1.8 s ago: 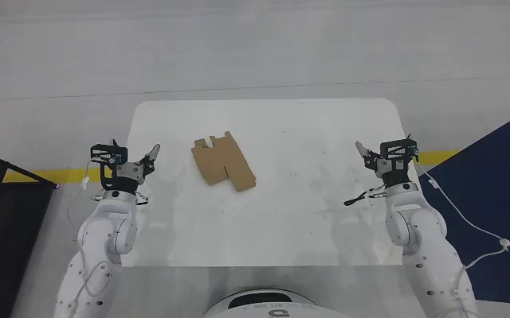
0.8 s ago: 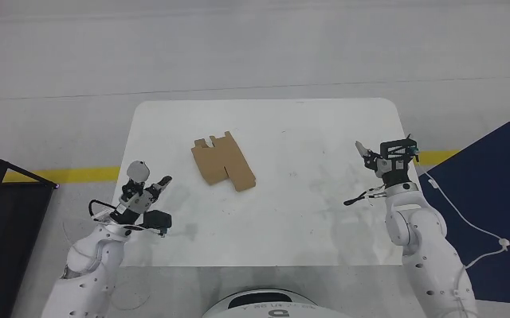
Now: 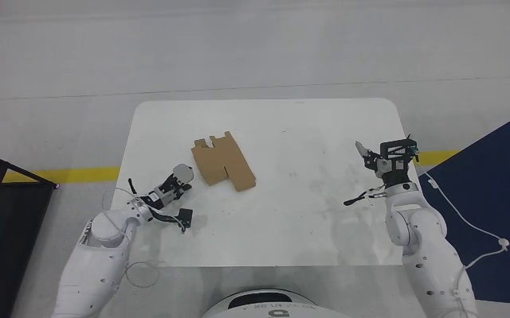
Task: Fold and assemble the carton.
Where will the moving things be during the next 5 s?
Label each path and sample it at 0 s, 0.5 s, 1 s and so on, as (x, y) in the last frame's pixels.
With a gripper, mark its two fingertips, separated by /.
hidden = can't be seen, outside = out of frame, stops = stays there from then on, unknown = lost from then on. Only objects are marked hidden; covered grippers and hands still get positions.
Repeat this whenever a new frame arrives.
brown cardboard carton: (224, 161) (224, 161) (225, 161) (212, 137) (222, 130) (246, 134) (245, 127) (237, 118) (229, 108) (244, 125) (265, 150)
robot's left gripper: (190, 168)/(188, 189) (198, 156)/(196, 175) (204, 160)/(202, 168) (193, 142)/(196, 147) (181, 136)/(186, 141) (208, 140)/(212, 138) (211, 141)/(214, 138) (198, 131)/(206, 138) (230, 152)/(229, 159) (225, 146)/(222, 152) (240, 156)/(246, 165)

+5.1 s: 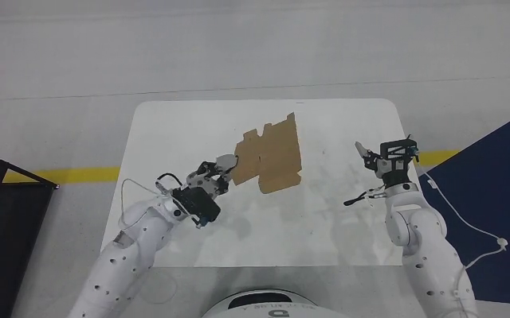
brown cardboard carton: (269, 155) (254, 136) (251, 142) (257, 143) (259, 143) (257, 143) (257, 142) (257, 140) (255, 137) (254, 134) (253, 134)
robot's left gripper: (239, 157)/(244, 165) (222, 143)/(225, 145) (222, 148)/(224, 152) (236, 148)/(240, 155) (231, 146)/(234, 153) (235, 147)/(237, 154) (231, 146)/(233, 152) (211, 127)/(225, 150) (176, 132)/(215, 167) (167, 134)/(213, 170) (178, 128)/(216, 165)
robot's right gripper: (355, 143)/(407, 135) (355, 143)/(407, 135) (349, 143)/(400, 133) (293, 148)/(336, 113) (263, 171)/(290, 121) (267, 168)/(282, 132) (274, 155)/(275, 151) (280, 143)/(280, 142) (302, 125)/(302, 124) (300, 128)/(300, 128) (291, 144)/(291, 143)

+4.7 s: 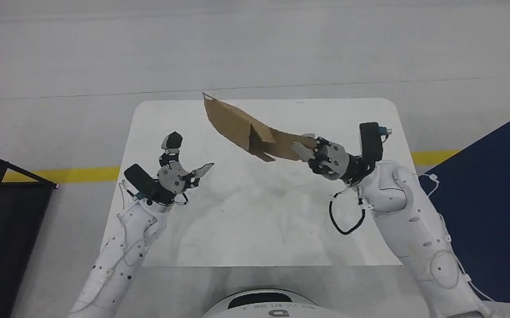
brown cardboard carton: (253, 133) (253, 134) (250, 135) (247, 135) (247, 133) (245, 132) (246, 132) (252, 133) (251, 137) (253, 139) (253, 146)
robot's left gripper: (174, 132)/(216, 170) (189, 130)/(233, 166) (181, 130)/(229, 161) (196, 142)/(234, 158) (202, 143)/(229, 154) (214, 145)/(221, 147) (206, 141)/(212, 143) (218, 141)/(222, 142) (224, 146)/(225, 147) stops
robot's right gripper: (290, 141)/(290, 141) (291, 144)/(291, 143) (291, 147)/(291, 146) (286, 148)/(286, 148) (283, 145)/(283, 144) (282, 144)/(282, 144) (304, 129)/(302, 119) (329, 146)/(300, 128) (302, 143)/(277, 149) (302, 127)/(281, 138) (281, 146)/(267, 156)

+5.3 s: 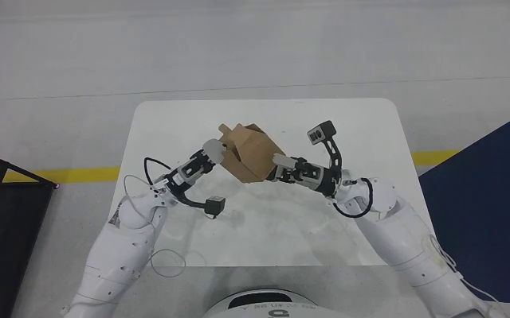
brown cardboard carton: (250, 153) (252, 152) (253, 151) (255, 153) (257, 156) (261, 151) (265, 146) (268, 142) (265, 145) (261, 150) (260, 158)
robot's left gripper: (226, 145)/(227, 146) (223, 141)/(224, 142) (224, 140)/(225, 141) (228, 143)/(229, 144) (228, 144)/(229, 145) (219, 142)/(223, 144) (235, 157)/(240, 159) (248, 161)/(249, 164) (253, 160)/(251, 164) (249, 156)/(249, 161) (215, 156)/(229, 165)
robot's right gripper: (276, 157)/(262, 166) (273, 166)/(259, 177) (266, 160)/(258, 164) (269, 153)/(263, 156) (262, 159)/(261, 159) (268, 150)/(268, 150) (271, 144)/(271, 144) (277, 137)/(277, 137) (269, 146)/(268, 146) (262, 157)/(262, 157) (267, 152)/(267, 153)

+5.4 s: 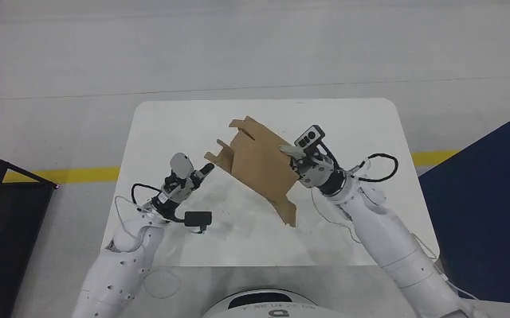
brown cardboard carton: (259, 165) (265, 164) (261, 168) (262, 173) (262, 176) (265, 173) (267, 168) (265, 173) (263, 177) (264, 179) (271, 179)
robot's left gripper: (185, 158)/(214, 168) (181, 168)/(218, 181) (209, 159)/(240, 175) (230, 154)/(250, 176) (236, 158)/(249, 178) (228, 154)/(246, 174) (200, 150)/(229, 170) (215, 150)/(238, 168) (230, 153)/(243, 173) (231, 155)/(244, 173) (197, 147)/(218, 168)
robot's right gripper: (277, 147)/(277, 147) (280, 143)/(280, 144) (272, 150)/(272, 150) (272, 156)/(272, 156) (270, 158)/(270, 158) (273, 155)/(273, 156) (276, 149)/(275, 149) (270, 154)/(270, 154) (266, 159)/(266, 160) (267, 159)/(266, 160) (276, 158)/(276, 159)

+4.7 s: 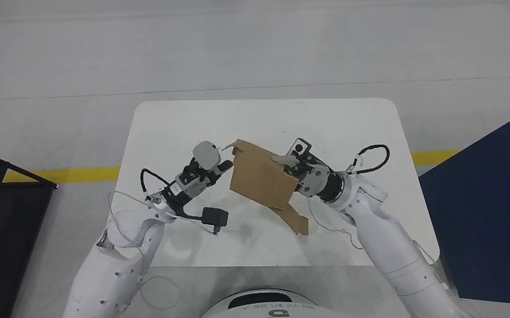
brown cardboard carton: (265, 178) (275, 179) (280, 177) (275, 178) (269, 179) (265, 182) (263, 183) (263, 183) (264, 182) (263, 182) (260, 184)
robot's left gripper: (214, 147)/(231, 166) (205, 148)/(229, 174) (189, 133)/(222, 171) (205, 126)/(238, 164) (206, 126)/(238, 168) (215, 127)/(247, 173) (191, 126)/(226, 168) (196, 121)/(232, 171) (206, 123)/(241, 174) (183, 121)/(223, 168) (193, 117)/(214, 140)
robot's right gripper: (269, 159)/(269, 159) (284, 156)/(284, 157) (286, 157)/(286, 157) (278, 156)/(278, 157) (272, 158)/(272, 158) (268, 160)/(267, 161) (266, 161)/(266, 162) (266, 162)/(265, 162) (265, 163)/(265, 164) (267, 160)/(267, 161) (261, 164)/(261, 164)

